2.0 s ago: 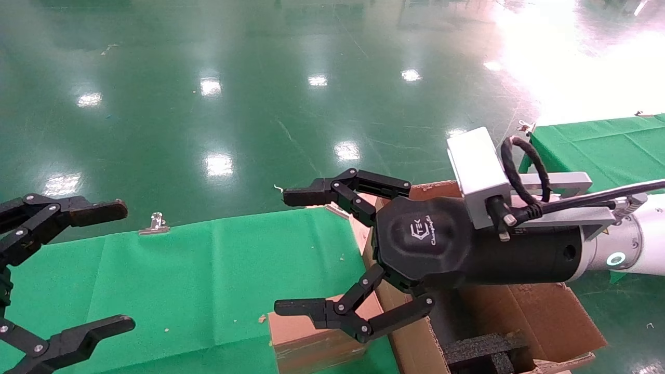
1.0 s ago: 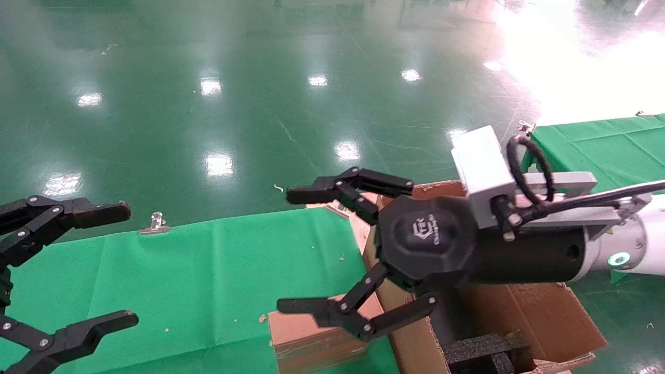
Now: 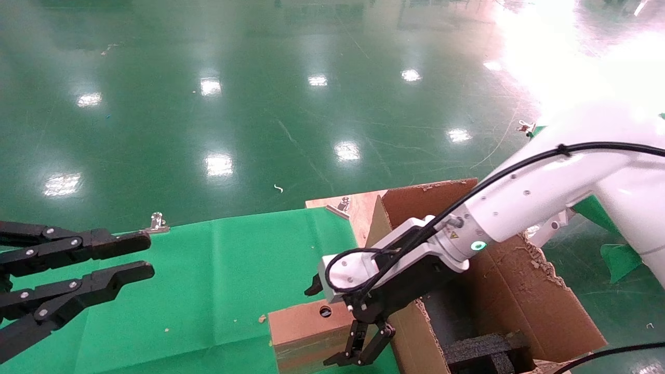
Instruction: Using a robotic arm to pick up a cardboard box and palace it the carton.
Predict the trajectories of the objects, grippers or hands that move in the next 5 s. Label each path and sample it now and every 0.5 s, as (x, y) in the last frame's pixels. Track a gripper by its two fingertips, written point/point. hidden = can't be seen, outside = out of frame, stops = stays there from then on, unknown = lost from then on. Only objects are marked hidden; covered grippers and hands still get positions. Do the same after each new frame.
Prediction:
small brown cardboard box: (324, 335) (324, 335) (325, 336) (325, 337) (326, 336) (331, 325) (347, 263) (366, 187) (436, 171) (506, 217) (520, 256)
robot's left gripper: (67, 297)/(66, 262) (69, 283)/(69, 274) (69, 282)/(69, 274) (67, 298)/(65, 261) (53, 326)/(51, 242) (41, 343)/(39, 235) stops
robot's right gripper: (326, 355)/(311, 299) (343, 351)/(322, 303) (344, 347)/(321, 300) (341, 346)/(321, 304) (335, 341)/(322, 314) (335, 321)/(327, 303) (337, 222)/(331, 204) (359, 161)/(353, 141) (447, 159)/(443, 140) (510, 216)/(508, 199) (521, 237)/(525, 225)

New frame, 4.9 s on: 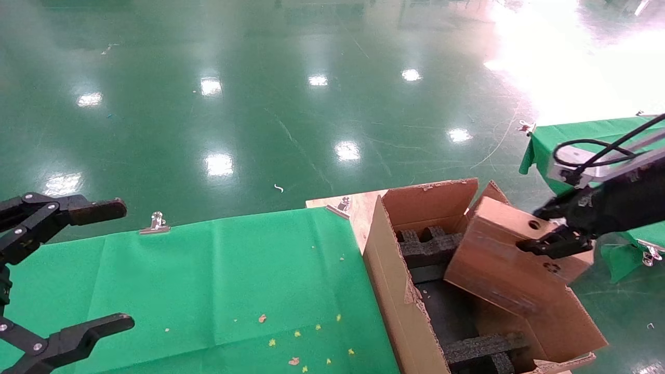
small brown cardboard box: (519, 256) (526, 260) (521, 264) (507, 250) (519, 255) (509, 264) (502, 274) (498, 283) (495, 289) (499, 289) (501, 284)
robot's right gripper: (518, 237)/(521, 224) (530, 239)/(538, 231) (528, 242)/(538, 236) (521, 232)/(532, 228) (524, 231)/(536, 229) (512, 239)/(524, 237) (502, 256)/(514, 254) (494, 271)/(506, 269) (492, 287)/(502, 284) (498, 277)/(507, 274) (499, 276)/(507, 273)

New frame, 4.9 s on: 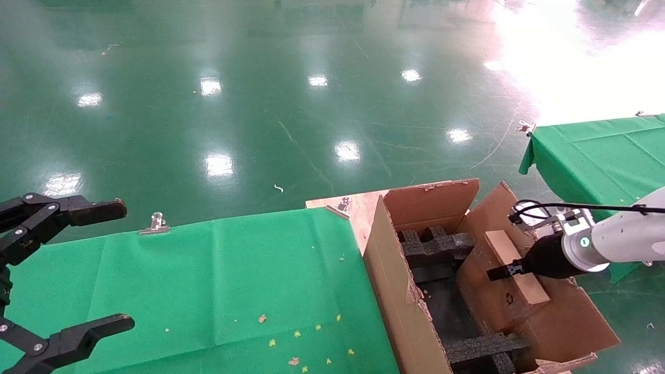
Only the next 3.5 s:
small brown cardboard box: (502, 283) (499, 291) (496, 297) (493, 298) (488, 298) (483, 299) (477, 299) (477, 299)
robot's right gripper: (500, 273)/(508, 270) (496, 289)/(504, 286) (493, 296)/(500, 293) (491, 296)/(500, 292) (487, 289)/(505, 282) (472, 255)/(498, 244) (424, 207)/(453, 193) (402, 204)/(430, 187)

